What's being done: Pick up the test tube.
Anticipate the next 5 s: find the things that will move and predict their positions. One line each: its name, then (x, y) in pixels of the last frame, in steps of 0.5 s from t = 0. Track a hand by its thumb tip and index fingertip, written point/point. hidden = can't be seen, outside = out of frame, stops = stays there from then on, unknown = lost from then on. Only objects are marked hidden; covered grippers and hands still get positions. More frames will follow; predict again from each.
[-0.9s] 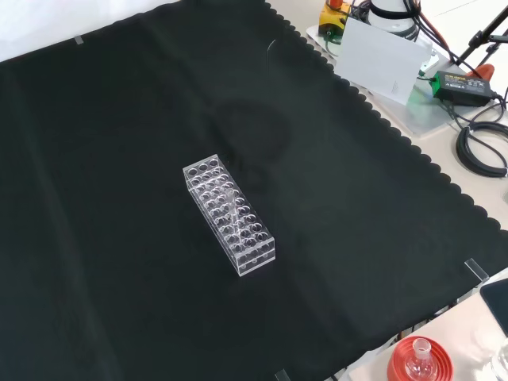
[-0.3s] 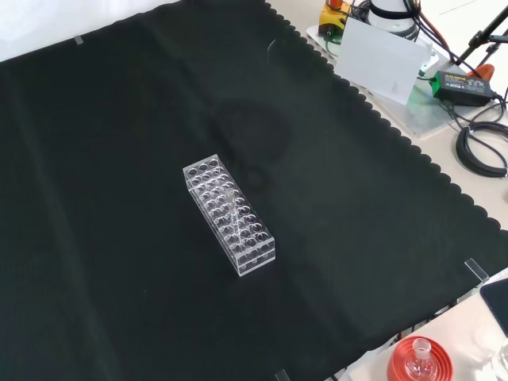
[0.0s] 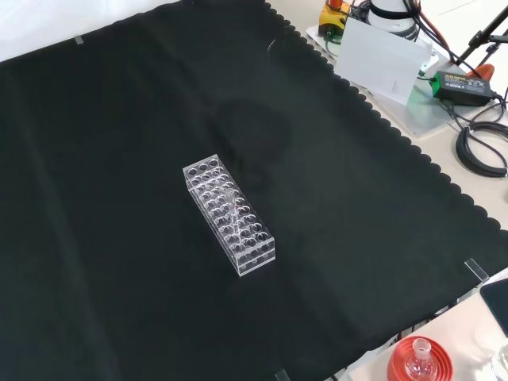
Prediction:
white five-fingered robot hand: outside outside (246, 24)/(178, 13) (244, 46)/(178, 41) (243, 73)/(179, 75) (245, 105)/(182, 113) (250, 137)/(189, 150) (255, 163)/(198, 181) (266, 181)/(214, 202) (268, 186)/(221, 205) (264, 196)/(222, 212)

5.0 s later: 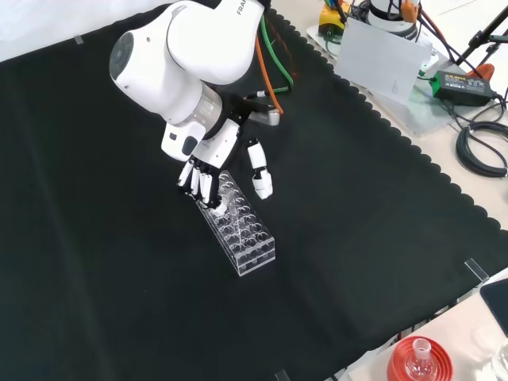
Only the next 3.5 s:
clear glass test tube: (234, 216) (236, 214) (233, 211) (233, 212) (233, 210) (232, 205) (228, 195) (225, 186)
white five-fingered robot hand: (264, 196)/(222, 212) (260, 198)/(228, 208) (244, 198)/(226, 201) (240, 198)/(227, 203) (240, 197)/(228, 201) (238, 191)/(226, 195) (235, 181)/(224, 184) (233, 171)/(221, 174)

